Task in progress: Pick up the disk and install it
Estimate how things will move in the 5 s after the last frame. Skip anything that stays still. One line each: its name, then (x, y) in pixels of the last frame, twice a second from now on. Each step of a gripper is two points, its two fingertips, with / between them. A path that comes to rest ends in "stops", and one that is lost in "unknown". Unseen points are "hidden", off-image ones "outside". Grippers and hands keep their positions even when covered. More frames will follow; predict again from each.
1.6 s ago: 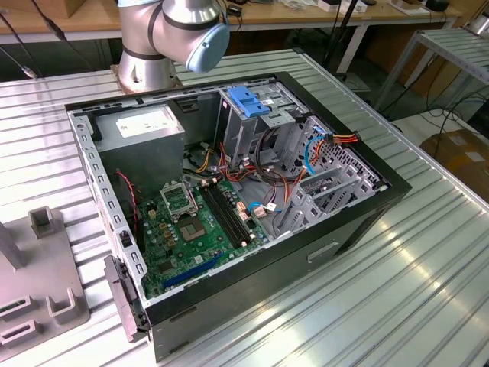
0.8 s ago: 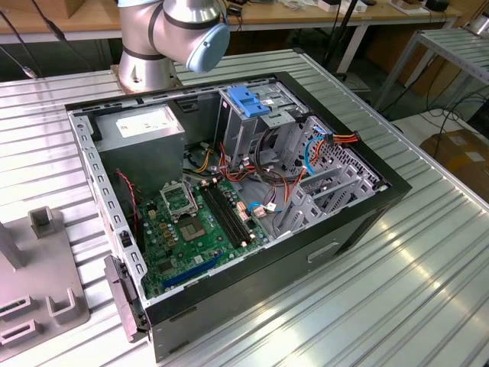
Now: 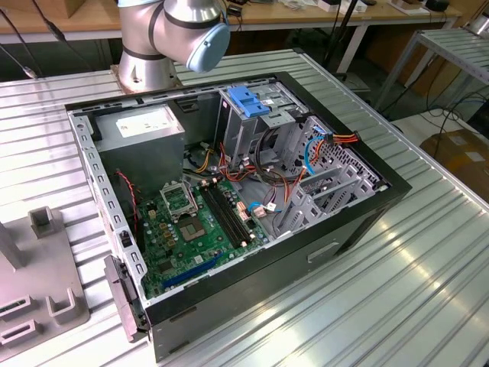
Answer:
hard disk in blue caddy: hidden hidden hidden hidden hidden (3, 134) (5, 128) (7, 122) (9, 116) (10, 112) (12, 105)

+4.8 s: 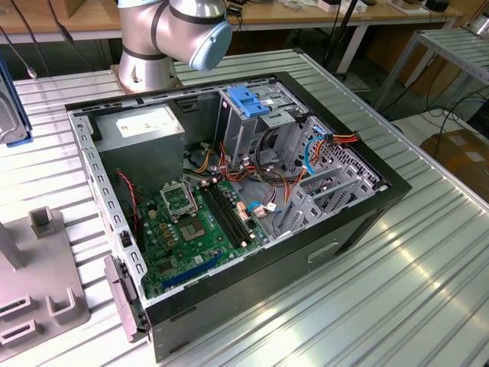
hard disk in blue caddy: (11, 110) (15, 97) (18, 88) (20, 85) (23, 81) (25, 78) (29, 76) (34, 75) (40, 74) (48, 73) (57, 72)
gripper: outside outside outside outside outside outside outside outside outside outside (9, 44)/(12, 58)

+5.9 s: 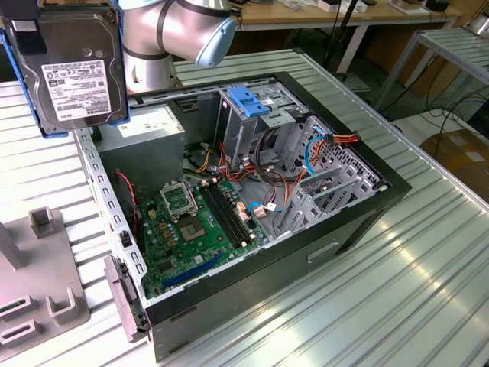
hard disk in blue caddy: (72, 70) (80, 69) (87, 68) (95, 67) (102, 67) (111, 66) (121, 65) (130, 64) (139, 63) (145, 63) (150, 65)
gripper: (33, 42)/(37, 55) (42, 41)/(47, 54) (50, 41)/(54, 54) (60, 40)/(65, 53) (67, 39)/(73, 52) (75, 39)/(81, 51) (87, 38)/(93, 50) (98, 37)/(105, 49) (109, 36)/(116, 48) (114, 37)/(121, 49) (120, 39)/(127, 50)

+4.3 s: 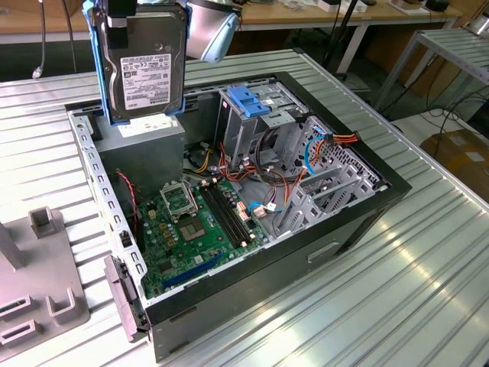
hard disk in blue caddy: (143, 63) (148, 64) (156, 65) (169, 64) (181, 64) (191, 65) (193, 66) (193, 66) (194, 66) (195, 67) (197, 69)
gripper: (113, 36)/(119, 48) (118, 38)/(125, 50) (124, 39)/(132, 51) (136, 39)/(143, 51) (153, 38)/(161, 50) (165, 41)/(173, 52) (166, 41)/(175, 53) (167, 41)/(175, 53) (167, 41)/(176, 53) (169, 43)/(177, 55) (170, 45)/(179, 57)

